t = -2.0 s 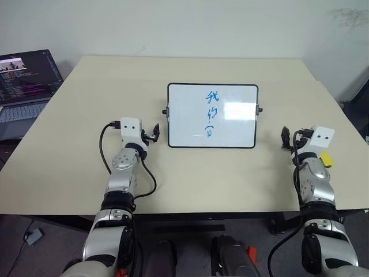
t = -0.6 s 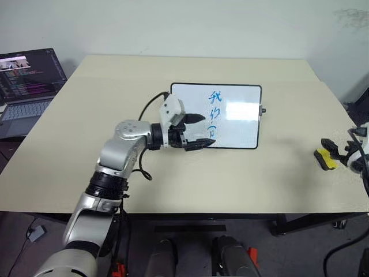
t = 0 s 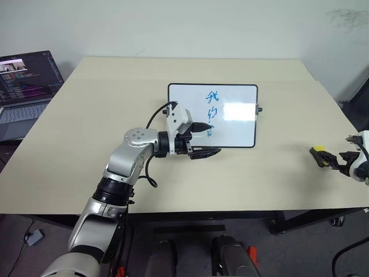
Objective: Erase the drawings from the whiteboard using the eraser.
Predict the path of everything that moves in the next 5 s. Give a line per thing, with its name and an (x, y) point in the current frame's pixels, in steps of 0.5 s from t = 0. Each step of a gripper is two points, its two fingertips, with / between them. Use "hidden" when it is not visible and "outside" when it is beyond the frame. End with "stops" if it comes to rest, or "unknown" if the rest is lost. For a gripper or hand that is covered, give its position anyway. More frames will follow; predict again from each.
yellow and black eraser: (322, 157) (322, 157) (322, 157) (323, 157) (323, 157) (321, 156) (299, 104) (244, 85) (214, 84) (209, 86) (212, 89)
left gripper: (212, 127)/(221, 149) (209, 129)/(219, 152) (206, 129)/(215, 152) (204, 129)/(214, 151) (204, 128)/(213, 150) (203, 128)/(212, 150) (176, 111)/(189, 132) (159, 98)/(176, 117) (164, 105)/(180, 124) (170, 104)/(186, 124) (168, 110)/(185, 129)
right gripper: (317, 153)/(339, 153) (315, 156)/(334, 156) (316, 156)/(331, 154) (318, 156)/(328, 153) (318, 157)/(327, 153) (318, 156)/(326, 152) (295, 106)/(305, 100) (239, 89)/(249, 78) (210, 88)/(218, 78) (207, 90)/(214, 81) (210, 93)/(217, 83)

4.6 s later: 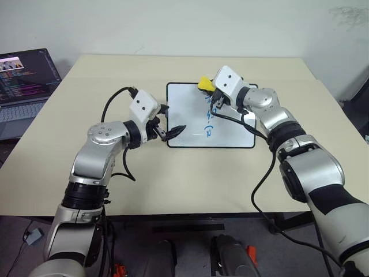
yellow and black eraser: (209, 86) (213, 90) (215, 93) (214, 96) (222, 93) (215, 99) (215, 100) (225, 94) (223, 92) (208, 97) (222, 91)
left gripper: (170, 107)/(186, 126) (168, 110)/(185, 130) stops
right gripper: (207, 90)/(214, 81) (210, 93)/(218, 84) (212, 97)/(219, 88) (211, 100)/(219, 91) (219, 97)/(227, 88) (212, 103)/(219, 93) (212, 104)/(219, 95) (222, 98)/(229, 89) (219, 96)/(227, 86) (205, 101)/(212, 92) (219, 95)/(226, 85)

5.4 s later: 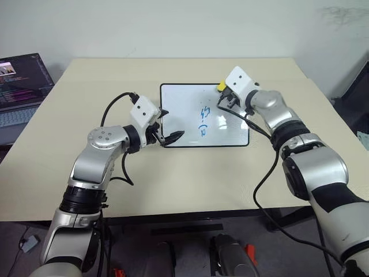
yellow and black eraser: (227, 89) (193, 96) (217, 88) (205, 98) (210, 96) (225, 92) (220, 103) (215, 103) (209, 103) (208, 99) (221, 77)
right gripper: (223, 92)/(231, 83) (189, 100)/(197, 91) (213, 92)/(221, 83) (202, 102)/(208, 92) (207, 101)/(214, 91) (222, 96)/(229, 86) (217, 108)/(223, 98) (213, 108)/(218, 98) (207, 108)/(211, 97) (206, 104)/(210, 93) (217, 84)/(221, 71)

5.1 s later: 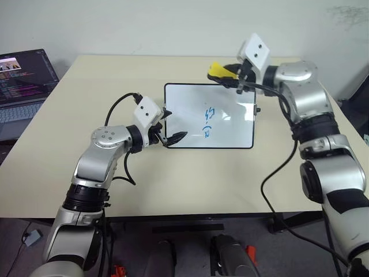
yellow and black eraser: (223, 73) (237, 102) (236, 91) (237, 92) (243, 99) (244, 103) (247, 102) (250, 102) (249, 101) (237, 104) (222, 111)
left gripper: (172, 113)/(188, 132) (166, 117)/(180, 138) (164, 115)/(178, 137) (163, 115)/(177, 137) (162, 117)/(176, 139) (162, 117)/(175, 139) (161, 117)/(175, 139) (160, 117)/(174, 139) (160, 114)/(174, 137) (159, 118)/(173, 141) (158, 123)/(171, 145)
right gripper: (220, 80)/(224, 67) (234, 107)/(238, 95) (232, 96)/(237, 83) (234, 98)/(238, 84) (240, 105)/(243, 92) (240, 108)/(244, 95) (244, 107)/(247, 94) (247, 106)/(250, 93) (246, 105)/(250, 92) (235, 109)/(238, 97) (220, 116)/(224, 105)

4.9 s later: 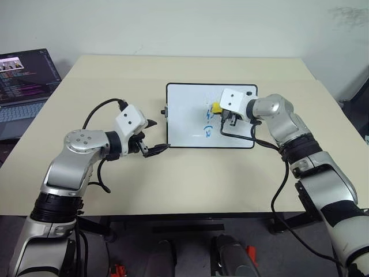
yellow and black eraser: (223, 109) (218, 119) (225, 103) (218, 114) (222, 106) (219, 112) (219, 103) (205, 108) (220, 98) (209, 118) (219, 105)
right gripper: (221, 114)/(225, 103) (217, 124)/(219, 114) (223, 108)/(226, 98) (216, 119)/(218, 108) (220, 111)/(223, 101) (217, 116)/(220, 106) (217, 108)/(220, 97) (202, 112)/(206, 102) (217, 102)/(221, 92) (208, 123)/(210, 112) (217, 109)/(220, 99)

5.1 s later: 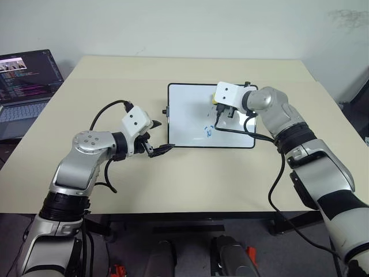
yellow and black eraser: (223, 100) (214, 111) (213, 116) (223, 109) (221, 110) (207, 121) (216, 110) (224, 115) (223, 115) (222, 114) (220, 123)
right gripper: (220, 104)/(224, 94) (212, 115)/(215, 105) (211, 121)/(213, 110) (221, 114)/(223, 103) (220, 115)/(222, 104) (205, 125)/(208, 115) (214, 114)/(217, 104) (222, 120)/(224, 109) (221, 120)/(224, 110) (220, 119)/(223, 108) (220, 128)/(221, 117)

